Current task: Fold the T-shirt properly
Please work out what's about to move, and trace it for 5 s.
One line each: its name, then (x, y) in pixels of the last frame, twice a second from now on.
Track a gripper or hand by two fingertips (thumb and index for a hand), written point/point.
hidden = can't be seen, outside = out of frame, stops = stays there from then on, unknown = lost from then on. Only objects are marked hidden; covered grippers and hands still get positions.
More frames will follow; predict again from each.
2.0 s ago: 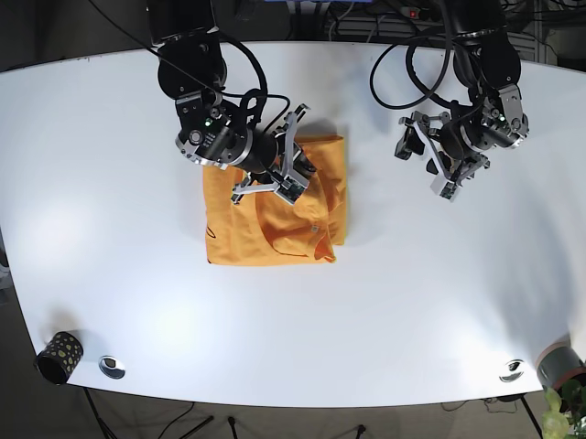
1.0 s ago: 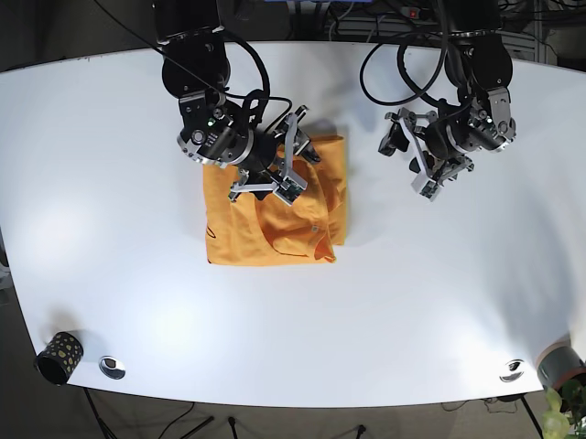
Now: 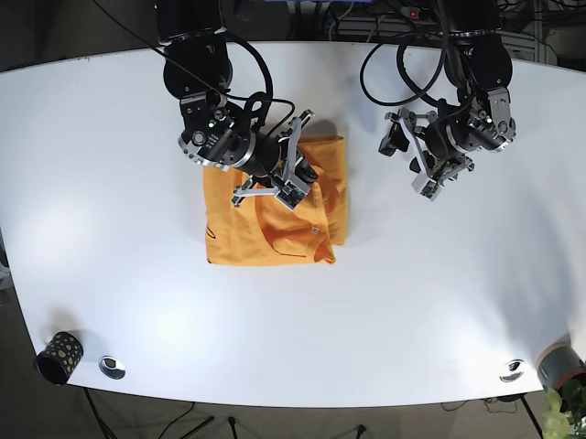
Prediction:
orange T-shirt: (275, 201) (287, 194) (299, 186) (308, 180) (308, 180) (308, 179) (311, 187) (309, 187) (309, 187) (324, 192) (339, 196)
robot's left gripper: (413, 170)/(387, 155) (413, 170)/(387, 155) (418, 182)/(390, 165) (400, 239)/(371, 216) (319, 214)/(296, 187) (354, 193)/(332, 170) (405, 226)/(380, 200) (356, 212)/(333, 184) (350, 165)/(330, 137) (397, 200)/(375, 176) (443, 246)/(416, 224)
robot's right gripper: (308, 180)/(307, 180) (352, 171)/(351, 172) (366, 134)/(355, 150) (309, 203)/(288, 218) (259, 206)/(256, 208) (259, 199)/(256, 200) (255, 202)/(251, 203) (242, 243)/(238, 245) (240, 238)/(236, 240) (238, 212)/(234, 214) (290, 176)/(286, 179)

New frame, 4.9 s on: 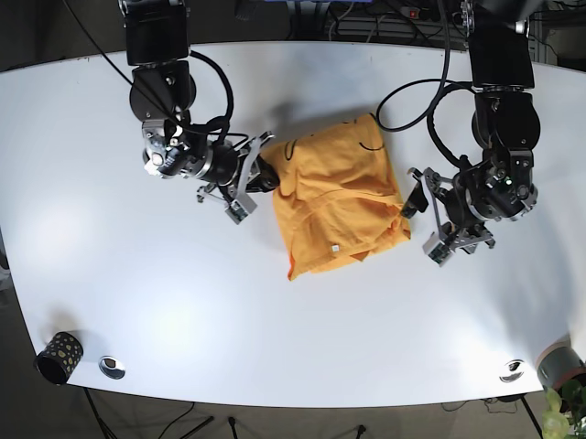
orange T-shirt: (336, 196) (350, 195) (364, 194) (408, 200) (509, 182) (545, 168) (562, 158) (571, 152) stops
light grey T-shirt: hidden hidden hidden hidden hidden hidden hidden (7, 320) (7, 320) (7, 309) (7, 303)
robot's left gripper: (432, 238)/(407, 215) (422, 237)/(387, 212) (404, 229)/(358, 214) (405, 209)/(365, 192) (537, 184)/(500, 173) outside/(577, 155) outside (536, 206)/(492, 198) (484, 168)/(436, 164) (456, 88)/(406, 85) (448, 30)/(399, 27)
robot's right gripper: (272, 183)/(269, 185) (328, 152)/(325, 155) (264, 187)/(261, 189) (257, 192)/(254, 194) (256, 193)/(253, 196) (256, 202)/(252, 204) (230, 214)/(226, 217) (212, 223)/(208, 226) (189, 174)/(185, 175) (161, 111)/(157, 112) (156, 37)/(152, 38)

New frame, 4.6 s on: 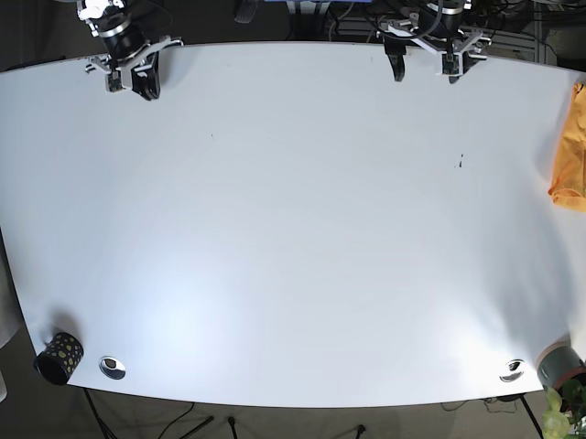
light grey T-shirt: (7, 306) (6, 302) hidden hidden hidden (274, 272) (289, 222) (278, 215) (274, 216) (273, 217) (267, 222)
hand on the left: outside outside outside outside outside (64, 179)/(77, 165) (126, 138)/(137, 127) (146, 138)/(166, 113) (137, 85)/(134, 59) (142, 164)/(163, 123) (119, 209)/(146, 175)
hand on the right: outside outside outside outside outside outside (145, 331)/(161, 334) (180, 333)/(207, 347) (180, 374)/(202, 400) (156, 314)/(201, 348) (130, 325)/(179, 347)
robot's left gripper: (452, 74)/(403, 71) (445, 16)/(397, 14) outside outside outside (408, 12)/(373, 13) (409, 8)/(374, 9) outside outside outside (461, 12)/(415, 9)
robot's right gripper: (153, 95)/(150, 96) (159, 22)/(155, 23) outside outside (212, 5)/(209, 6) (214, 17)/(212, 17) (222, 16)/(219, 16) outside outside outside outside

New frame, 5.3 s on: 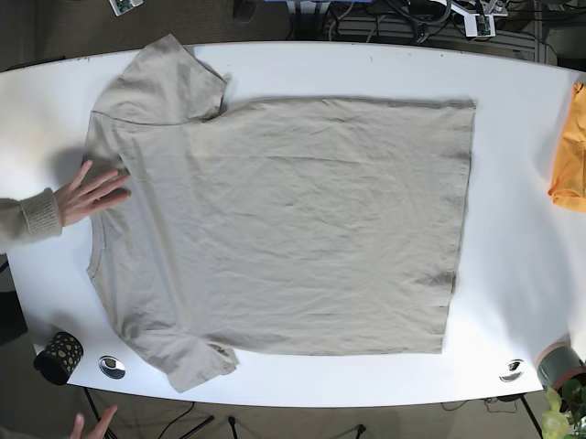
orange T-shirt: (571, 152) (571, 152) (571, 152) (571, 152) (571, 152) (571, 152) (569, 162) (553, 243) (533, 410) hidden hidden
hand on the right: (80, 415)/(115, 407) outside outside outside outside outside (560, 214)/(573, 185) (559, 243)/(568, 230) outside outside outside
robot's left gripper: (469, 34)/(422, 33) (473, 67)/(427, 68) (464, 95)/(418, 92) (463, 101)/(417, 98) (463, 107)/(417, 104) (472, 110)/(426, 108) (484, 108)/(441, 110) (479, 97)/(440, 103) (479, 106)/(442, 112) (474, 117)/(448, 123) (457, 117)/(456, 117)
robot's right gripper: outside (146, 42)/(143, 44) (142, 74)/(122, 79) (106, 85)/(84, 85) (123, 77)/(103, 74) (141, 84)/(122, 82) (164, 79)/(145, 79) (155, 76)/(154, 76) stops

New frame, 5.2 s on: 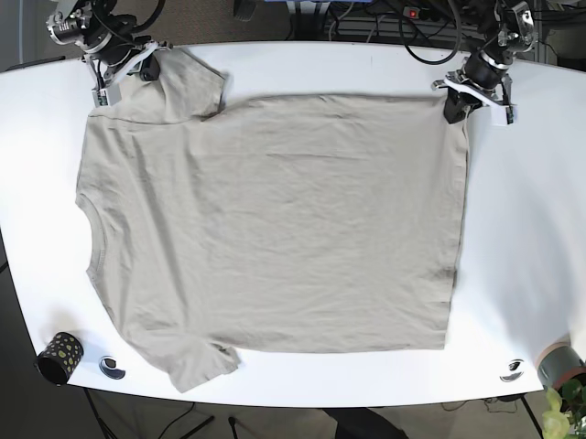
light grey T-shirt: (266, 220) (283, 202) (291, 199) (288, 220) (286, 240) (288, 244) (290, 248) stops
robot's left gripper: (456, 111)/(455, 111) (490, 87)/(489, 87) (476, 134)/(476, 134) (486, 183)/(485, 183) (493, 221)/(493, 221) (496, 244)/(496, 244) (509, 250)/(493, 252) (536, 229)/(502, 230) (532, 214)/(504, 212) (530, 208)/(502, 206) (524, 207)/(496, 203)
robot's right gripper: (151, 75)/(151, 75) (166, 44)/(166, 44) (167, 92)/(167, 92) (145, 153)/(144, 153) (153, 197)/(152, 198) (164, 228)/(164, 228) (172, 225)/(146, 227) (138, 182)/(108, 186) (146, 163)/(114, 168) (140, 166)/(107, 173) (140, 167)/(117, 169)

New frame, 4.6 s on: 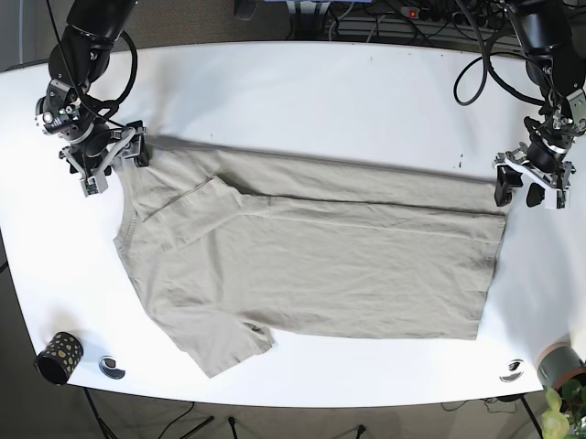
light grey T-shirt: (291, 251) (291, 251) (291, 251) (291, 251) (297, 227) (306, 192) (312, 171) stops
robot's left gripper: (530, 208)/(502, 206) (520, 205)/(492, 200) (512, 211)/(486, 207) (489, 214)/(488, 214) (499, 176)/(497, 176) (519, 126)/(517, 125) (528, 115)/(510, 110) (546, 141)/(514, 134) (554, 185)/(521, 179) (549, 233)/(516, 226) (538, 254)/(507, 251)
robot's right gripper: (141, 165)/(108, 172) (142, 167)/(119, 169) (148, 169)/(126, 170) (142, 169)/(131, 170) (138, 149)/(135, 149) (145, 105)/(142, 106) (161, 90)/(134, 97) (153, 128)/(120, 136) (138, 174)/(107, 180) (140, 215)/(110, 221) (152, 254)/(124, 258)

